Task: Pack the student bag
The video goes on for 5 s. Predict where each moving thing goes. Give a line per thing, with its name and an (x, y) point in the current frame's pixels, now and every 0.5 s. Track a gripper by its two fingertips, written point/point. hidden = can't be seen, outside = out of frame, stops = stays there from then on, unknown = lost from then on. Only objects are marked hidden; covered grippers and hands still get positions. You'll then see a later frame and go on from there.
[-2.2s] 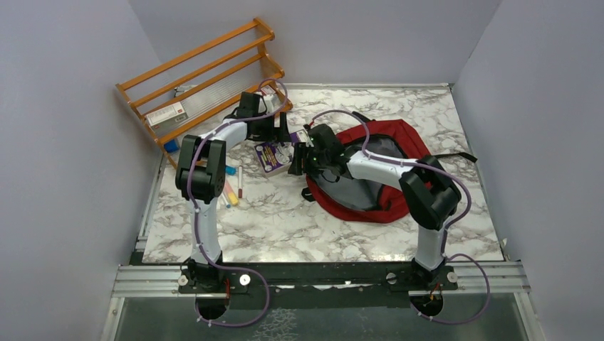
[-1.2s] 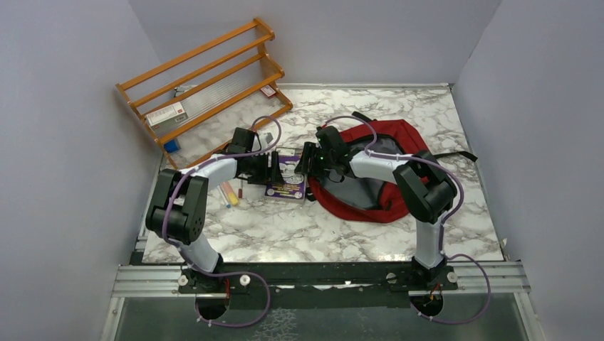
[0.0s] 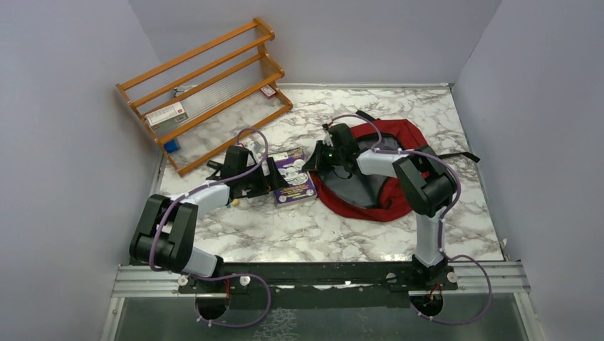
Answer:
purple paperback book: (293, 177) (293, 177) (295, 174) (295, 162) (291, 135) (312, 140) (335, 157) (349, 173) (351, 174) (350, 166) (349, 158)
robot's left gripper: (271, 190)/(288, 185) (277, 190)/(291, 183) (285, 189)/(292, 185) (289, 181)/(291, 180) (281, 147)/(284, 147) (293, 133)/(295, 135) (317, 168)/(319, 171) (331, 177)/(331, 181) (331, 178)/(331, 182) (328, 163)/(328, 167) (330, 160)/(331, 168)
robot's right gripper: (307, 169)/(307, 169) (308, 170)/(308, 170) (308, 170)/(308, 170) (311, 168)/(313, 168) (324, 138)/(338, 136) (362, 126)/(382, 117) (360, 147)/(365, 125) (362, 161)/(360, 137) (362, 159)/(358, 143) (358, 160)/(355, 149) (357, 157)/(356, 152)

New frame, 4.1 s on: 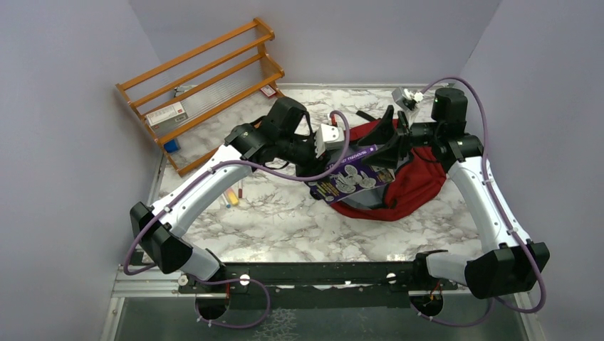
purple paperback book: (351, 173) (350, 165) (349, 156) (347, 147) (354, 143) (358, 145) (362, 146) (354, 140) (328, 134) (311, 135) (306, 138)
robot's left gripper: (331, 175)/(331, 179) (328, 163)/(329, 167) (330, 155)/(332, 170) (333, 140)/(336, 172) (336, 145)/(336, 164) (337, 148)/(336, 159) (339, 149)/(338, 154) (339, 148)/(339, 151) (316, 140)/(318, 142) (297, 144)/(300, 145) (296, 144)/(300, 144)
robot's right gripper: (362, 160)/(358, 144) (357, 158)/(355, 150) (358, 159)/(357, 153) (365, 142)/(365, 135) (375, 138)/(374, 130) (378, 140)/(377, 133) (377, 139)/(377, 132) (381, 131)/(393, 108) (382, 115)/(402, 111) (354, 160)/(374, 154) (365, 174)/(383, 165)

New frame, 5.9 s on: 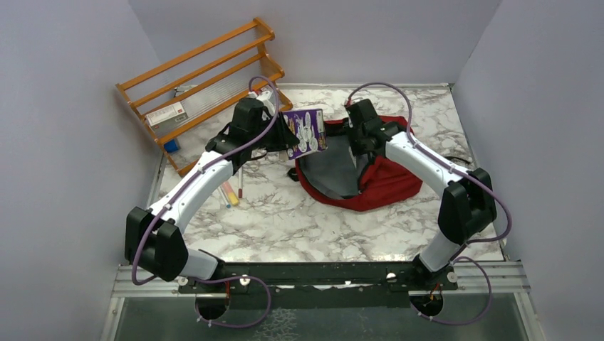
purple paperback book: (304, 134) (309, 146) (317, 145) (331, 148) (341, 152) (344, 156) (344, 157) (344, 157) (345, 157) (350, 158) (350, 162)
red backpack: (359, 164) (348, 161) (343, 161) (338, 162) (336, 162) (335, 162) (335, 162) (335, 163) (337, 163) (343, 163) (345, 166)
robot's left gripper: (295, 141)/(299, 141) (301, 153)/(304, 152) (312, 152)/(314, 150) (331, 155)/(333, 154) (349, 155)/(351, 154) (348, 158)/(357, 153) (339, 158)/(353, 154) (324, 155)/(341, 151) (302, 136)/(321, 135) (270, 138)/(291, 137) (265, 167)/(286, 166)
robot's right gripper: (355, 149)/(355, 149) (347, 148)/(347, 148) (347, 143)/(347, 143) (340, 145)/(340, 145) (336, 146)/(336, 146) (338, 146)/(338, 146) (340, 146)/(340, 146) (341, 147)/(341, 147) (358, 147)/(358, 147) (377, 138)/(377, 138) (368, 143)/(368, 143)

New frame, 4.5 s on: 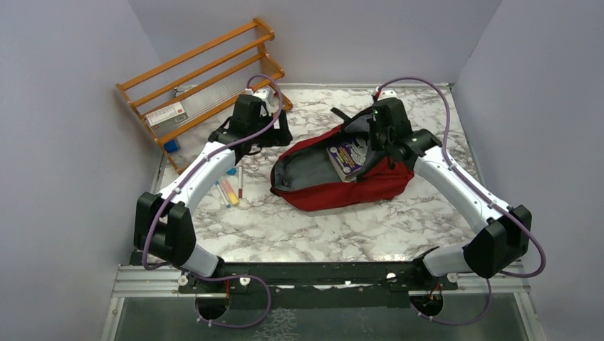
red backpack: (343, 163) (345, 166) (348, 165) (352, 162) (357, 159) (355, 163) stops
robot's left gripper: (270, 138)/(291, 138) (265, 167)/(286, 167) (276, 181)/(286, 181) (298, 177)/(298, 177) (303, 170)/(303, 170) (299, 170)/(299, 170) (297, 171)/(297, 171) (299, 170)/(299, 170) (302, 168)/(302, 168) (302, 170)/(302, 170) (298, 172)/(298, 172)
robot's right gripper: (377, 138)/(377, 138) (368, 143)/(368, 143) (368, 143)/(368, 143) (379, 127)/(379, 127) (372, 132)/(372, 132) (349, 153)/(357, 149) (361, 137)/(381, 133) (394, 138)/(400, 139) (368, 150)/(372, 151) (341, 165)/(343, 166) (343, 158)/(350, 157)

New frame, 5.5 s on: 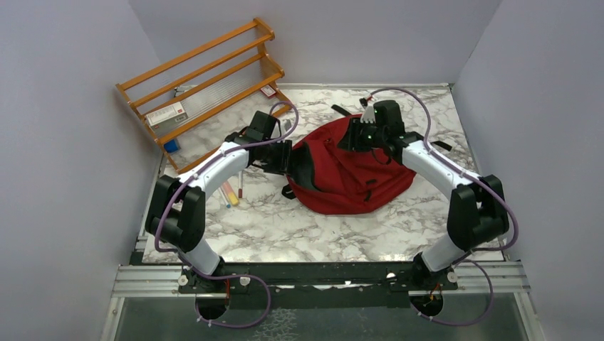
robot's left gripper: (287, 173)/(295, 174) (284, 153)/(296, 154) (279, 146)/(290, 148) (280, 144)/(292, 146) (285, 137)/(298, 140) (326, 165)/(337, 173) (354, 184)/(362, 192) (368, 194)/(376, 200) (366, 198)/(374, 203) stops
robot's right gripper: (337, 146)/(345, 146) (320, 137)/(327, 137) (311, 148)/(318, 147) (309, 161)/(316, 160) (343, 156)/(355, 154) (375, 174)/(389, 177) (389, 186)/(406, 197) (380, 195)/(391, 205) (377, 197)/(385, 206) stops

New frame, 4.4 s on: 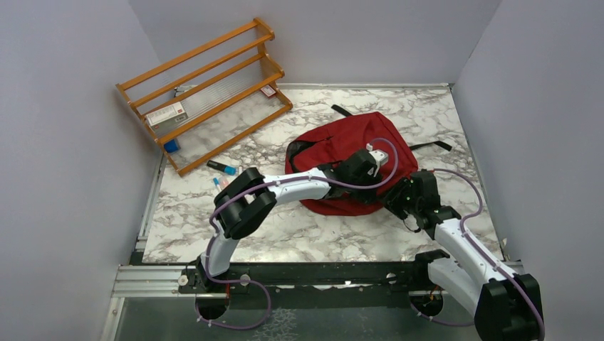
robot's left gripper: (365, 194)/(374, 199) (363, 197)/(371, 202) (363, 197)/(364, 198) (363, 194)/(363, 194) (354, 192)/(354, 192) (337, 187)/(337, 187) (331, 185)/(334, 186) (329, 173)/(335, 175) (340, 178)/(344, 180) (344, 198)/(347, 201) (342, 202)/(345, 204)
robot's right gripper: (378, 197)/(385, 204) (379, 198)/(385, 204) (379, 198)/(385, 204) (380, 199)/(385, 203) (383, 200)/(383, 200) (387, 200)/(387, 200) (390, 194)/(392, 195) (387, 188)/(392, 191) (368, 191)/(370, 193) (363, 194)/(369, 197) (363, 192)/(363, 192)

